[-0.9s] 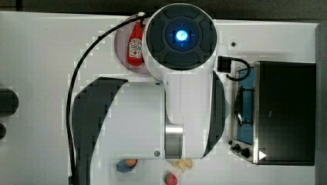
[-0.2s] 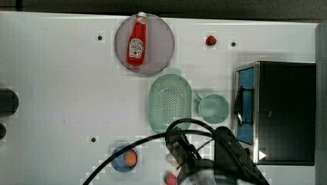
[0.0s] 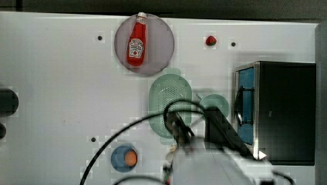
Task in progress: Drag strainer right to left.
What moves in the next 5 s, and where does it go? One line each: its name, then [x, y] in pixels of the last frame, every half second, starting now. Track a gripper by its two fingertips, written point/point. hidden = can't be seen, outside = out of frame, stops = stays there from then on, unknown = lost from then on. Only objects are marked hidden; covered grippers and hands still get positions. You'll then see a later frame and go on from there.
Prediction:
green oval strainer: [170, 106] [170, 106] [170, 106] [170, 106] [164, 106] [154, 106] [142, 107] [127, 105] [112, 104] [98, 102] [89, 101]
gripper: [201, 158]/[178, 125] [183, 132]/[170, 109] [172, 126]/[166, 103] [170, 124]/[167, 103] [163, 129]/[159, 109] [151, 127]/[149, 107] [129, 125]/[128, 105] [112, 121]/[112, 101] [96, 122]/[97, 101] [80, 120]/[80, 99] [69, 121]/[70, 100]

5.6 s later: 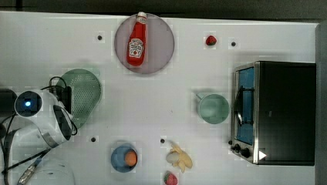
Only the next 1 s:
gripper: [61, 118]/[61, 97] [76, 125]/[71, 105] [111, 98]/[96, 71]

